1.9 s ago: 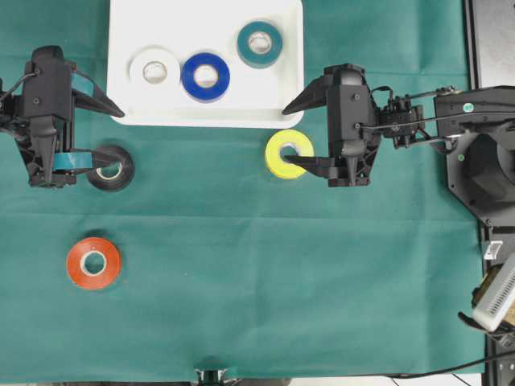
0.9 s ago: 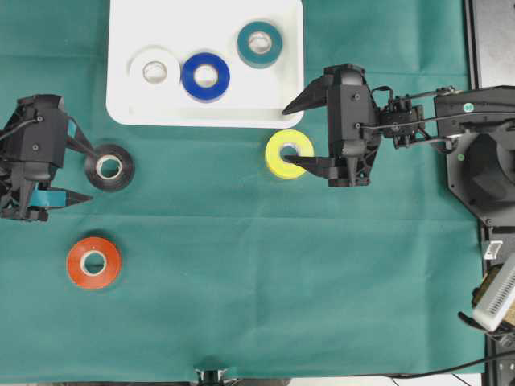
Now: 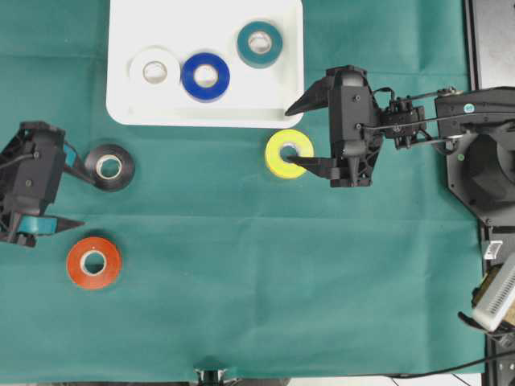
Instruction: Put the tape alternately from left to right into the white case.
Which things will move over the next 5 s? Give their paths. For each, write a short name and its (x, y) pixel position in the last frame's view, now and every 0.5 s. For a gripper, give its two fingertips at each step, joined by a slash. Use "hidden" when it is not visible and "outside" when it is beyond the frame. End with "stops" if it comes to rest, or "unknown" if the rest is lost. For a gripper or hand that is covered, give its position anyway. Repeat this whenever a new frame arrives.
black tape roll: (109, 167) (109, 167) (109, 167) (109, 167) (109, 169) (117, 149) (132, 113) (144, 71) (153, 24) (158, 25) (176, 30)
robot's left gripper: (92, 180)/(79, 226) (96, 172)/(85, 218) (105, 162)/(97, 206) (113, 166)/(106, 206) (111, 180)/(108, 193) (124, 190)/(121, 204) (141, 150)/(140, 164) (149, 82)/(150, 96) (160, 35)/(163, 49) (160, 22)/(169, 55) (157, 11)/(171, 63)

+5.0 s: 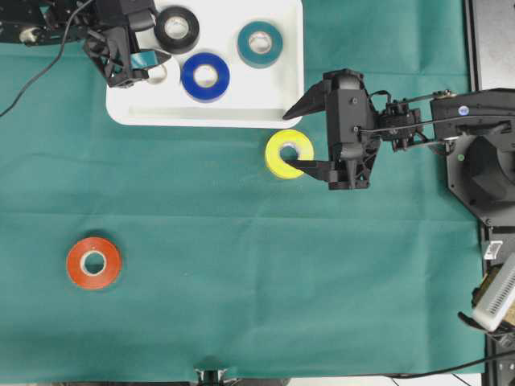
robot's left gripper: (157, 11)/(171, 63) (155, 14)/(168, 66) (141, 48)/(148, 103) (123, 101)/(118, 158) (115, 114)/(108, 171) (113, 114)/(105, 171) stops
robot's right gripper: (289, 164)/(290, 119) (289, 164)/(290, 119) (289, 164)/(290, 119) (289, 164)/(290, 119) (289, 164)/(290, 120) (300, 186)/(298, 142) (301, 189)/(300, 148) (293, 192)/(294, 152) (286, 192)/(286, 155) (284, 175)/(284, 168) (283, 177)/(283, 171)

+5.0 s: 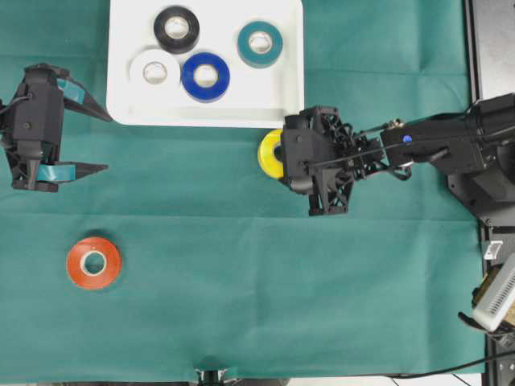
yellow tape roll: (282, 154) (270, 179) (270, 172) (270, 161) (269, 143) (271, 95) (267, 76) (258, 89) stops
robot's right gripper: (283, 177)/(283, 171) (275, 203)/(275, 197) (273, 198)/(272, 191) (272, 184)/(272, 178) (272, 176)/(272, 169) (269, 118)/(270, 112) (263, 97)/(264, 91) (260, 112)/(267, 76) (259, 115)/(267, 73) (259, 124)/(266, 82) (265, 172)/(265, 129)

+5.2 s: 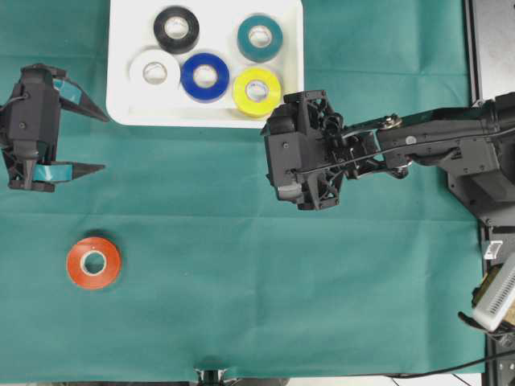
red tape roll: (93, 263) (93, 263) (93, 263) (93, 263) (93, 263) (93, 263) (95, 264) (100, 261) (118, 236) (150, 179) (185, 114)
robot's left gripper: (107, 116)/(101, 172) (104, 124)/(99, 180) (96, 179)/(78, 234) (92, 195)/(70, 249) (113, 226)/(89, 276) (118, 225)/(94, 274) (108, 242)/(102, 255) (109, 246)/(103, 259) (123, 225)/(118, 239) (157, 143)/(156, 158) (186, 89)/(188, 103)
robot's right gripper: (268, 179)/(267, 136) (269, 187)/(266, 144) (270, 187)/(268, 144) (269, 194)/(265, 151) stops

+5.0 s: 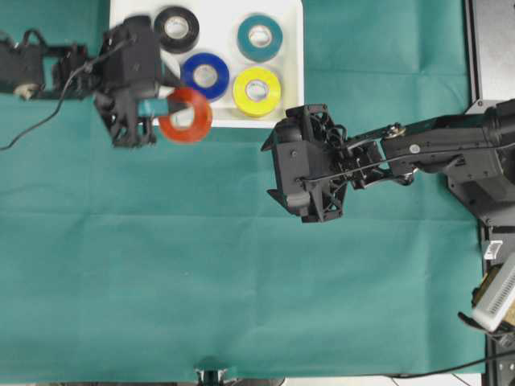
red tape roll: (185, 115) (201, 65) (212, 27) (215, 27) (212, 24) (205, 18) (200, 14) stops
robot's left gripper: (186, 89)/(187, 104) (202, 26)/(206, 39) (208, 4)/(213, 17) outside/(217, 41) outside/(207, 41) (183, 18)/(192, 73) (172, 74)/(172, 129) (154, 106)/(149, 161) (141, 112)/(137, 166) (136, 112)/(132, 166) (112, 107)/(108, 163)
robot's right gripper: (270, 194)/(268, 152) (270, 194)/(268, 152) (273, 195)/(271, 153) (273, 196)/(270, 153) (273, 196)/(271, 154) (273, 196)/(271, 154) (273, 196)/(271, 154) (273, 195)/(271, 153) (277, 197)/(274, 155) (275, 199)/(272, 158) (283, 185)/(282, 142)

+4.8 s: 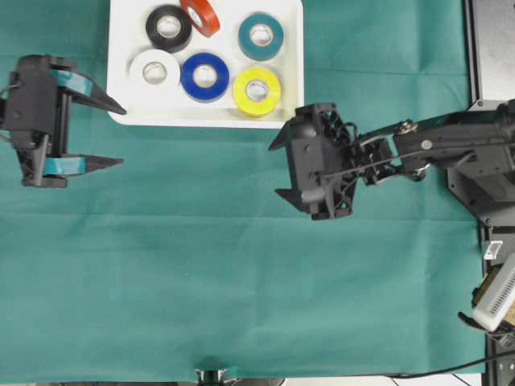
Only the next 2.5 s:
robot's left gripper: (124, 110)/(120, 165) (93, 103)/(89, 161) (64, 97)/(60, 157) (48, 95)/(44, 155) (43, 91)/(41, 152) (43, 91)/(41, 152)
robot's right gripper: (278, 193)/(275, 151) (291, 180)/(290, 137) (302, 180)/(301, 136) (318, 174)/(316, 130) (337, 166)/(336, 121) (363, 164)/(361, 118)

